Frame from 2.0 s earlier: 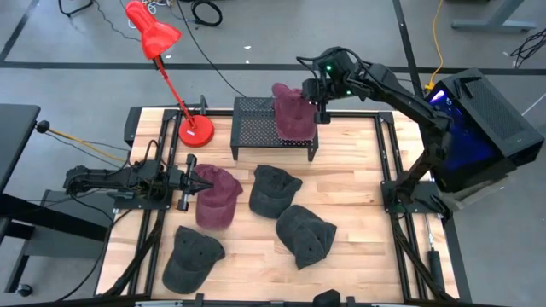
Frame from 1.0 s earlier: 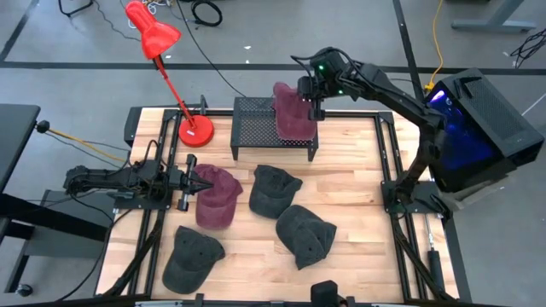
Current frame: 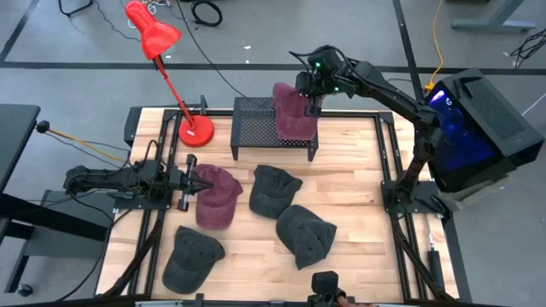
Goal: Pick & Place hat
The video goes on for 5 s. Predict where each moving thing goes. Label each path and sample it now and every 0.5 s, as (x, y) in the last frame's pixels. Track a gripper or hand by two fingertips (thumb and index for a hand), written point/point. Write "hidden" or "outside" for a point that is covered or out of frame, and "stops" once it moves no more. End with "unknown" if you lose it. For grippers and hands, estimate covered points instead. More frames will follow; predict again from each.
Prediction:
robot's right gripper: (299, 91)/(299, 91) (301, 91)/(302, 87) (301, 84)/(305, 74) (292, 102)/(294, 92) (285, 135)/(284, 124) (288, 153)/(288, 143) (306, 181)/(305, 172) (307, 189)/(306, 180) (317, 193)/(316, 184) (320, 193)/(318, 184) (327, 194)/(325, 185)

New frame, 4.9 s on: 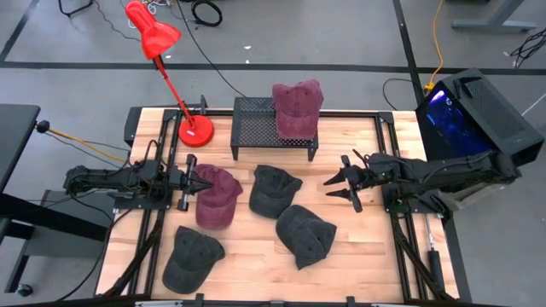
robot's left gripper: (213, 185)/(213, 186) (213, 185)/(213, 187) (213, 185)/(213, 187) (213, 185)/(213, 187) (213, 185)/(213, 186) (213, 185)/(213, 187) (213, 185)/(213, 187) (213, 185)/(213, 187) (212, 185)/(211, 186) (205, 177)/(204, 178) (213, 175)/(213, 177)
robot's right gripper: (326, 194)/(324, 185) (331, 196)/(329, 187) (334, 196)/(332, 187) (336, 197)/(333, 188) (337, 195)/(335, 186) (338, 194)/(336, 185) (339, 192)/(337, 182) stops

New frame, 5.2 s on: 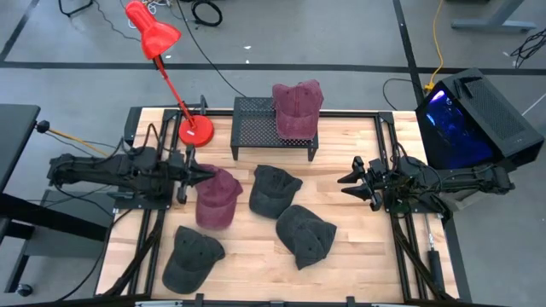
robot's right gripper: (342, 190)/(339, 182) (341, 185)/(338, 176) (340, 179)/(340, 176) stops

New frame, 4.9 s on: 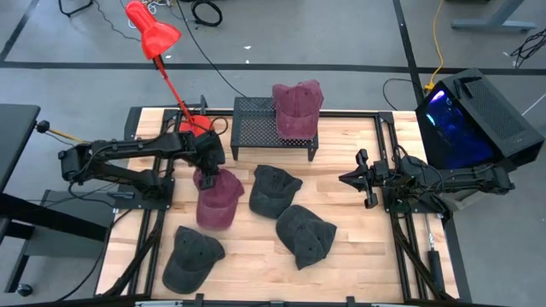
maroon baseball cap: (218, 197) (225, 177) (233, 155) (241, 153) (260, 135) (274, 127) (288, 120) (293, 113) (296, 112) (297, 110) (297, 107)
robot's left gripper: (221, 171)/(221, 173) (225, 157)/(225, 158) (228, 145)/(228, 147) (233, 137)/(233, 139) (254, 121)/(254, 124) (274, 108)/(274, 110) (284, 97)/(284, 100) (289, 88)/(289, 91) (296, 88)/(295, 91) (296, 83)/(296, 85) (295, 76)/(295, 79)

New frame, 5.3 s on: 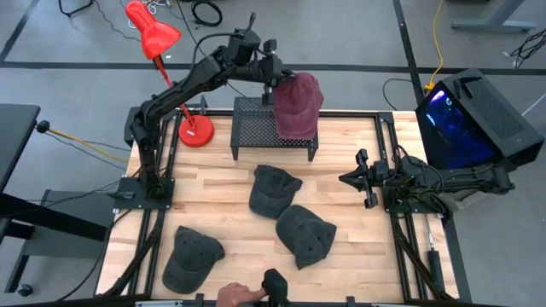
hand on the left: (260, 303)/(265, 291) (266, 297)/(272, 285) (270, 294)/(275, 278) (268, 295)/(272, 276) (265, 300)/(270, 283) (267, 300)/(272, 288) (268, 294)/(274, 284) (268, 289)/(274, 279) (268, 288)/(274, 278) (262, 292)/(268, 281) (244, 297)/(250, 286)
robot's left gripper: (295, 75)/(294, 78) (298, 77)/(298, 80) (300, 77)/(300, 81) (301, 68)/(302, 81) (299, 58)/(303, 73) (301, 68)/(301, 70) (302, 79)/(302, 79) (302, 80)/(302, 80) (300, 82)/(300, 83) (303, 80)/(303, 81) (290, 74)/(290, 74)

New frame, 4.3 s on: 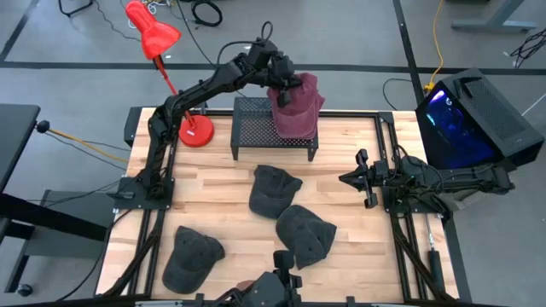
hand on the left: (269, 290)/(275, 280) (251, 295)/(257, 284) (236, 296)/(241, 285) (234, 296)/(240, 285) (242, 297)/(248, 287) (243, 298)/(248, 287) (241, 298)/(246, 287) (238, 304)/(242, 295) outside outside outside
robot's left gripper: (302, 83)/(302, 83) (299, 75)/(299, 76) (275, 81)/(275, 82) (264, 88)/(264, 88) (274, 95)/(274, 95) (280, 95)/(280, 96) (282, 88)/(282, 89) (275, 82)/(275, 83) (271, 98)/(271, 99) (279, 117)/(279, 117) (294, 131)/(294, 131)

